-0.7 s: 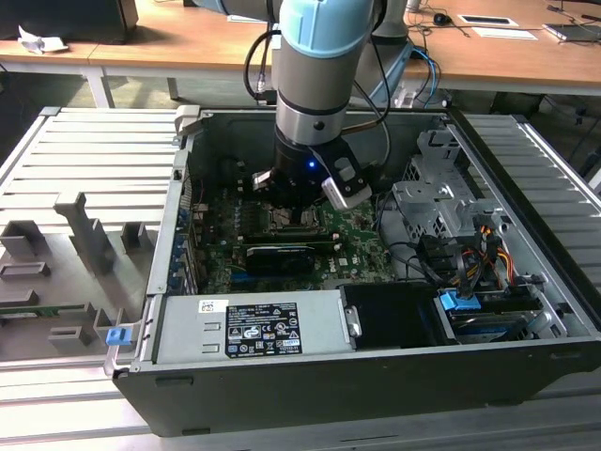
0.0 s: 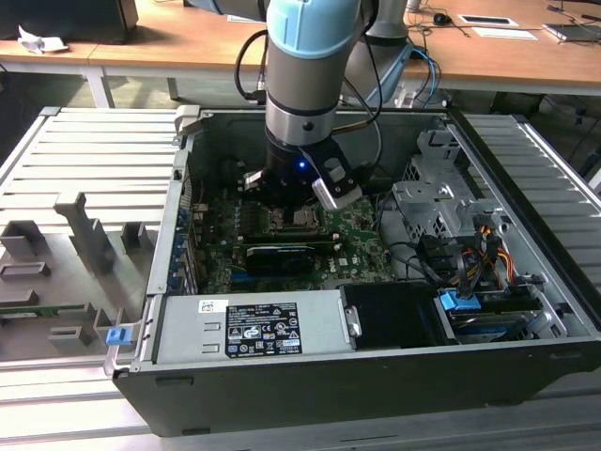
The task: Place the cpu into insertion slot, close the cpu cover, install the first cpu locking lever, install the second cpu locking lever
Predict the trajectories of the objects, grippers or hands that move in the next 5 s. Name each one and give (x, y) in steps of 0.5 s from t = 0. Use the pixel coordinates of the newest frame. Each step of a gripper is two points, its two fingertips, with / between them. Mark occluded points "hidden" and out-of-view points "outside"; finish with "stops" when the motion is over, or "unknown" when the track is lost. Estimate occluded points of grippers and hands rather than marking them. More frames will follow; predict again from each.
gripper: (287, 224)/(287, 224) (285, 224)/(285, 224) (282, 228)/(282, 228) (282, 227)/(281, 227) (277, 230)/(277, 230) (273, 229)/(273, 229) (272, 234)/(272, 234) stops

